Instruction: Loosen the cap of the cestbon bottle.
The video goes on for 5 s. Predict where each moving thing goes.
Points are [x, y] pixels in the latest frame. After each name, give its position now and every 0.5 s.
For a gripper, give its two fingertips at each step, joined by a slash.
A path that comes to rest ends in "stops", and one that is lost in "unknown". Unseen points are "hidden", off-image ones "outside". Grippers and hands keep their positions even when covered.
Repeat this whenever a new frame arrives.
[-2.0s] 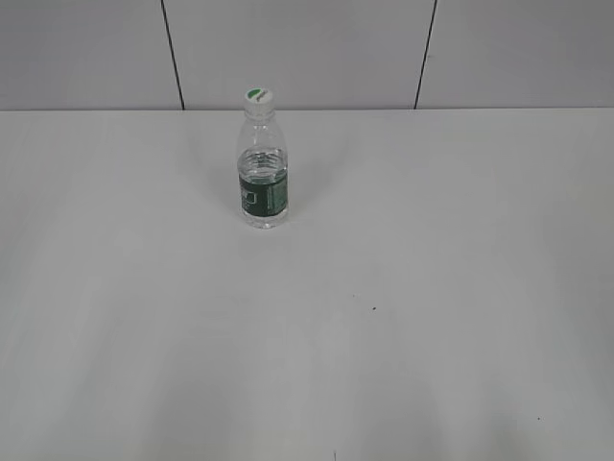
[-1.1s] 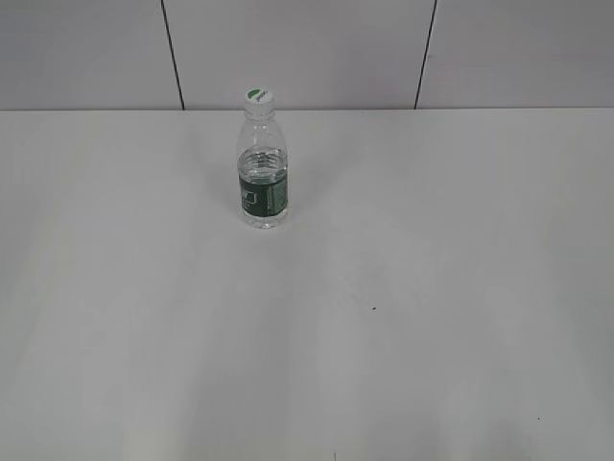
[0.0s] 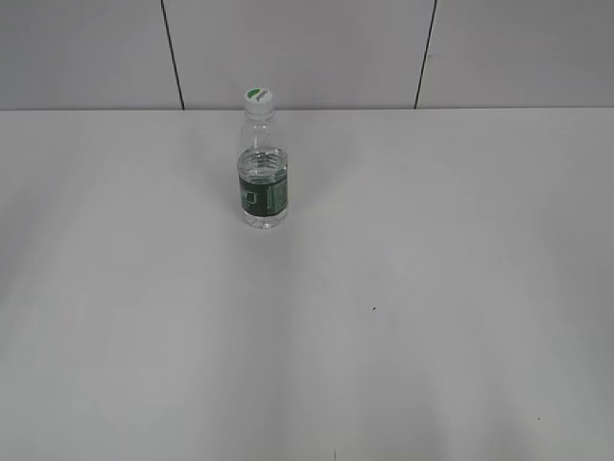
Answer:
robot's left gripper: outside outside [6, 1]/[58, 17] [100, 77]/[139, 98] [140, 158]/[171, 179] [208, 186]/[233, 211] [234, 167]/[258, 189] [256, 158]/[279, 180] [272, 160]/[294, 182] [278, 156]/[300, 178] [271, 164]/[295, 183]

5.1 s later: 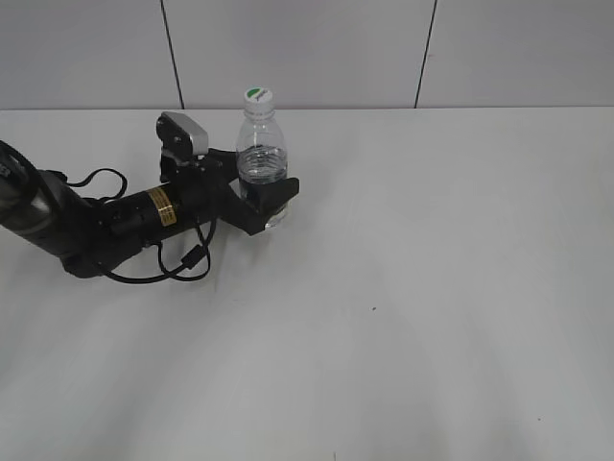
clear water bottle with green label: [262, 167] [261, 165] [262, 168] [266, 180] [268, 197] [303, 215] [324, 223] [329, 229] [330, 232] stops
white and green bottle cap: [259, 98] [256, 96] [257, 100] [264, 111] [272, 125] [311, 144] [335, 152] [339, 158] [340, 161] stops
robot's left gripper: [271, 162]/[295, 182] [273, 163]/[290, 176] [274, 164]/[291, 177] [284, 180]/[298, 198] [283, 195]/[295, 217] [331, 226]/[342, 253] [341, 222]/[354, 248] [344, 231]/[357, 255] stops

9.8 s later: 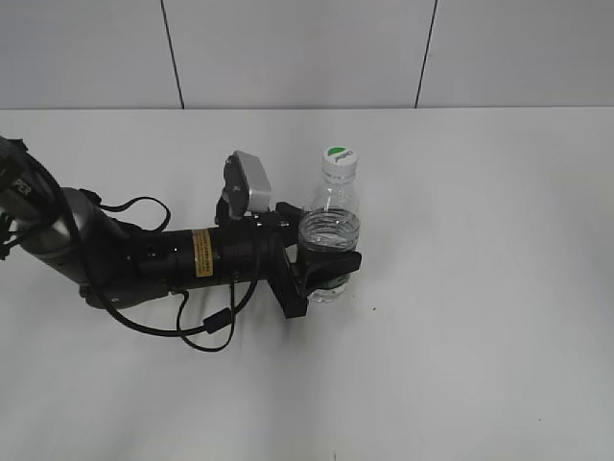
robot's right gripper: outside outside [496, 84]/[553, 77] [373, 99]/[431, 95] [330, 128]/[391, 134] [303, 136]/[363, 139] [308, 145]/[366, 142] [305, 165]/[361, 160] [306, 166]/[360, 161] [311, 168]/[365, 163] [308, 153]/[362, 148]

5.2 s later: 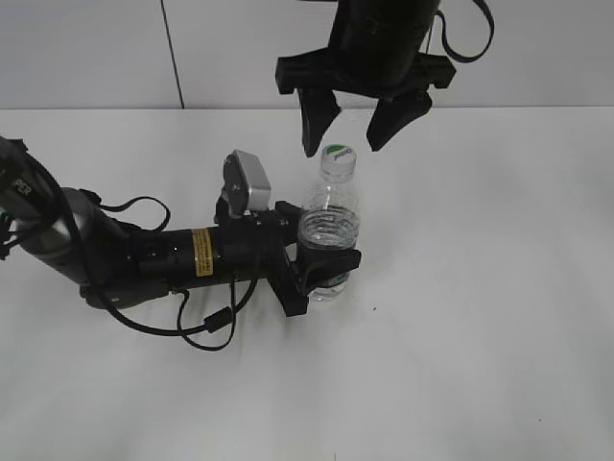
white and green bottle cap: [339, 158] [339, 159] [339, 159] [338, 160] [334, 161] [331, 162] [330, 159] [328, 143] [331, 122] [354, 114] [376, 107]
robot's right gripper: [312, 150]/[366, 144] [318, 164]/[369, 157] [322, 165]/[349, 161] [321, 167]/[346, 160] [318, 171]/[335, 158] [321, 174]/[329, 155] [329, 175]/[320, 152] [332, 157]/[318, 133] [326, 135]/[328, 112] [317, 129]/[339, 117] [350, 116]/[375, 109]

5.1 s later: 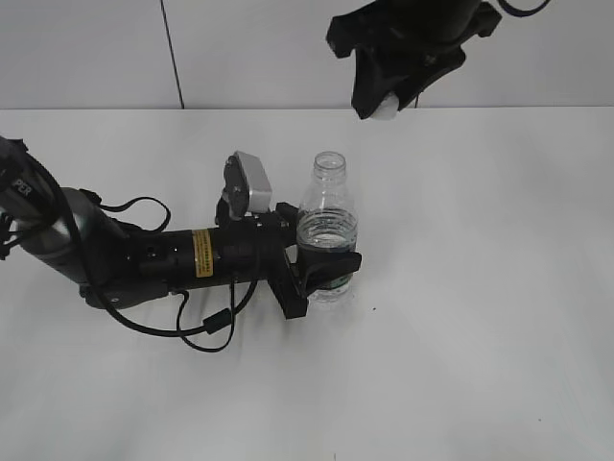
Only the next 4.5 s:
white and green bottle cap: [382, 105] [470, 66] [523, 105] [520, 197] [501, 253] [504, 256] stops
robot's left gripper: [344, 232]/[357, 257] [344, 231]/[357, 255] [341, 226]/[355, 249] [341, 226]/[355, 249] [341, 227]/[355, 250] [341, 227]/[355, 250] [341, 226]/[355, 250] [341, 226]/[355, 250] [341, 226]/[355, 249] [340, 220]/[358, 250]
robot's right gripper: [367, 109]/[392, 102] [460, 63]/[487, 59] [525, 109]/[552, 106] [500, 213]/[524, 210] [487, 253]/[510, 249] [493, 259]/[515, 254] [491, 261]/[517, 254] [485, 262]/[526, 252] [487, 253]/[529, 243] [487, 252]/[529, 242]

